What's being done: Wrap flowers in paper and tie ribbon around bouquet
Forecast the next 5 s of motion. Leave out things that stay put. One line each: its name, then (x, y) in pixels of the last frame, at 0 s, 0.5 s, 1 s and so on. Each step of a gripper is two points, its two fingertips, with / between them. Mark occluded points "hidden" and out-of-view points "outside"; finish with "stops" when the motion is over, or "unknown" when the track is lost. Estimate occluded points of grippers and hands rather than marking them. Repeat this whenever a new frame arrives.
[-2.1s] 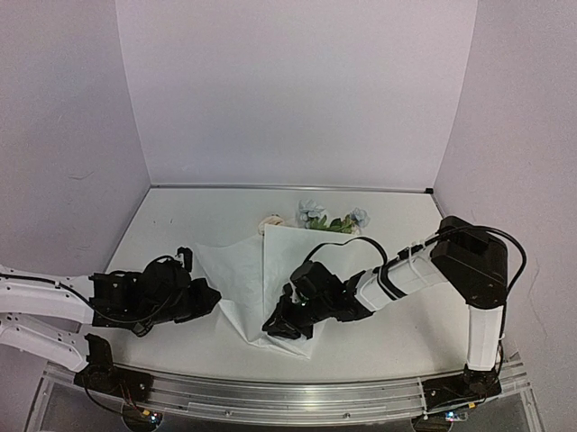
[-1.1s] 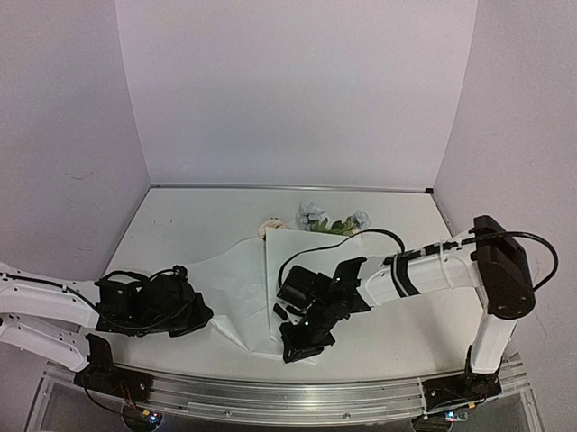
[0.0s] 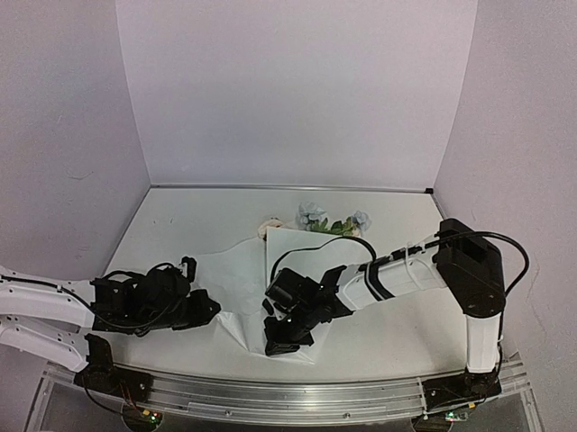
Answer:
white wrapping paper: (281, 288) (291, 286) (298, 285) (303, 286) (305, 288) (304, 289) (304, 291) (306, 293) (307, 293) stops
left gripper: (220, 306)/(220, 310) (245, 294)/(245, 298) (261, 295)/(261, 298) (288, 301)/(287, 305) (309, 308)/(308, 312) (313, 314)/(312, 318) (317, 320)/(316, 323) (315, 309)/(313, 313) (304, 312)/(302, 315) (300, 324)/(298, 328) (305, 331)/(303, 336)
right gripper: (266, 351)/(269, 355) (263, 351)/(265, 355) (271, 344)/(274, 348) (310, 342)/(313, 346) (343, 336)/(345, 340) (338, 315)/(341, 318) (334, 293)/(337, 297) (334, 285)/(337, 289) (334, 281)/(337, 284) (340, 285)/(344, 288) (344, 282)/(350, 285)

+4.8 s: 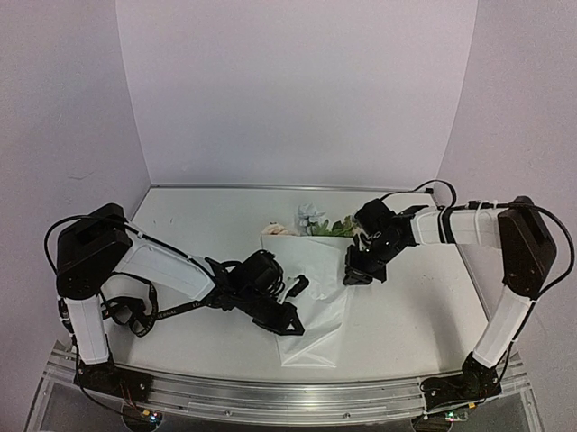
left gripper: (305, 330)/(303, 335) (304, 333)/(302, 337) (304, 336)/(302, 339) (304, 337)/(302, 340) (305, 337)/(303, 340) (305, 336)/(303, 340) (305, 333)/(304, 337) (298, 324)/(296, 328) (289, 315)/(287, 319) (282, 296)/(280, 300) (273, 276)/(271, 279)
right gripper: (343, 282)/(346, 284) (348, 283)/(357, 286) (341, 293)/(350, 297) (323, 309)/(328, 313) (314, 322)/(318, 326) (317, 328)/(321, 332) (323, 334)/(326, 338) stops

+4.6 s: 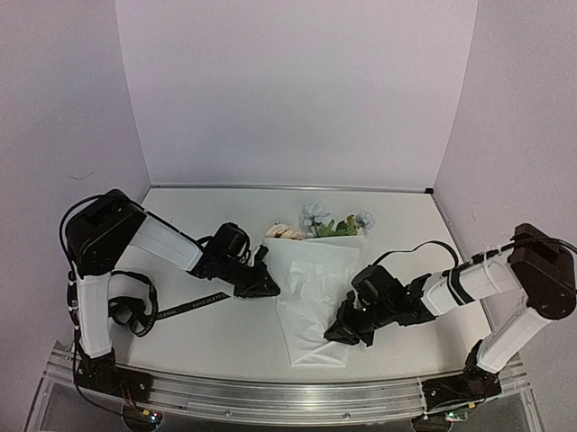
black printed ribbon: (144, 307) (144, 307) (144, 307) (144, 307) (144, 307) (144, 307) (144, 307) (144, 307) (146, 307) (153, 306) (189, 294)
left gripper: (280, 291)/(279, 294) (271, 270)/(269, 274) (261, 250)/(259, 254) (267, 257)/(265, 261) (296, 316)/(293, 320) (311, 339)/(308, 343) (289, 312)/(282, 318) (216, 284)/(206, 292) (159, 303)/(142, 311) (182, 287)/(174, 292) (261, 252)/(259, 255)
right gripper: (324, 337)/(328, 340) (325, 335)/(329, 339) (326, 333)/(330, 337) (335, 330)/(339, 334) (344, 337)/(350, 341) (350, 341)/(362, 344) (350, 336)/(366, 339) (351, 330)/(369, 335) (355, 330)/(376, 338) (357, 330)/(379, 339) (340, 311)/(365, 325)

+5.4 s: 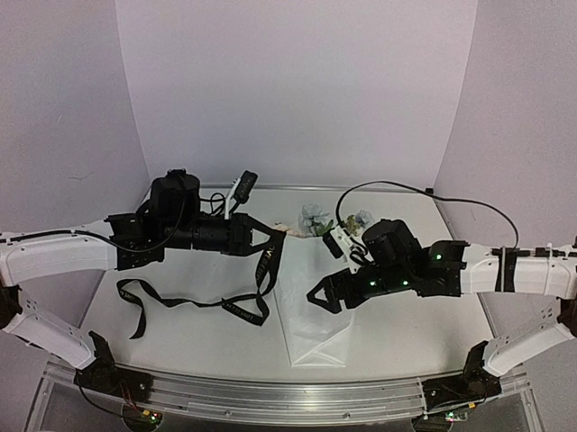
black printed ribbon: (216, 294) (219, 291) (222, 288) (237, 289) (267, 292) (285, 301) (289, 309) stops
left gripper: (284, 233)/(282, 237) (280, 222)/(278, 227) (276, 212)/(275, 217) (264, 214)/(260, 224) (214, 251)/(196, 278) (171, 273)/(150, 310) (154, 270)/(136, 303) (144, 256)/(125, 288) (158, 260)/(141, 293) (148, 271)/(138, 289) (132, 282)/(128, 290)
right gripper: (307, 297)/(336, 312) (294, 285)/(318, 306) (281, 273)/(300, 299) (307, 269)/(317, 288) (386, 277)/(392, 292) (434, 286)/(441, 303) (449, 289)/(457, 306) (452, 291)/(459, 308) (453, 292)/(459, 308) (454, 292)/(460, 308) (456, 292)/(465, 310)

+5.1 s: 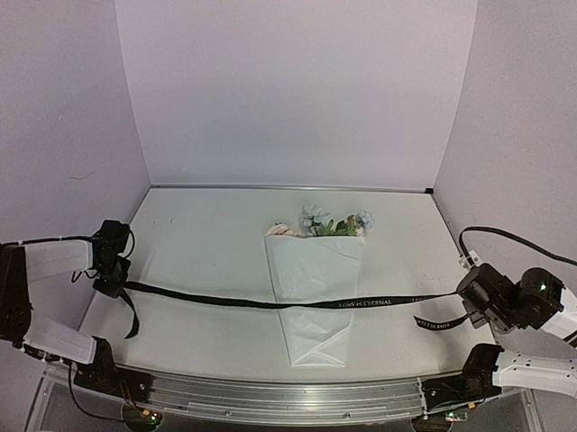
white wrapping paper: (316, 295) (316, 295) (316, 295) (316, 295) (316, 295) (316, 295) (316, 293) (313, 287) (307, 278) (305, 274) (304, 273)
bunch of artificial flowers: (320, 252) (320, 252) (320, 252) (320, 252) (320, 252) (320, 252) (319, 251) (317, 245) (311, 239) (309, 235) (308, 235)
black printed ribbon: (285, 306) (285, 316) (289, 320) (295, 320) stops
left gripper: (126, 284)/(122, 293) (128, 300)/(122, 306) (150, 290)/(141, 296) (187, 263)/(171, 272) (243, 267)/(224, 273) (270, 275)/(253, 281) (286, 278)/(272, 283) (289, 271)/(277, 275) (287, 284)/(273, 287) (291, 319)/(277, 322) (290, 322)/(277, 326)
right gripper: (457, 293)/(467, 311) (448, 300)/(457, 310) (429, 299)/(436, 311) (404, 293)/(409, 314) (355, 272)/(355, 299) (342, 284)/(358, 300) (336, 291)/(356, 299) (336, 287)/(349, 291) (332, 278)/(341, 282) (329, 274)/(338, 277) (329, 273)/(338, 276)

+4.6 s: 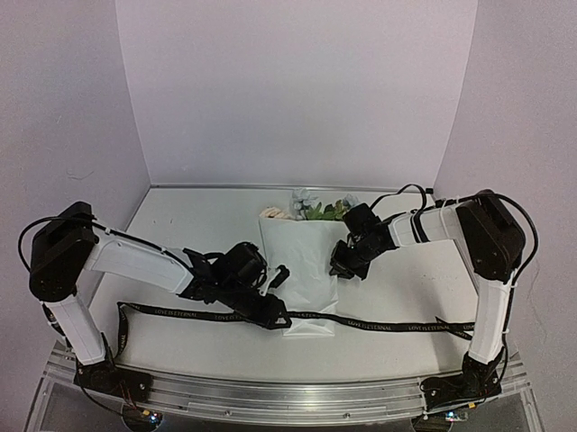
black printed ribbon: (298, 316) (298, 318) (298, 320) (298, 343) stops
left gripper: (291, 324)/(278, 327) (290, 321)/(277, 326) (289, 319)/(276, 325) (293, 338)/(274, 341) (284, 293)/(272, 298) (287, 289)/(276, 291) (285, 287)/(273, 290) (281, 291)/(264, 295) (278, 297)/(265, 301) (275, 303)/(267, 307) (272, 308)/(267, 311)

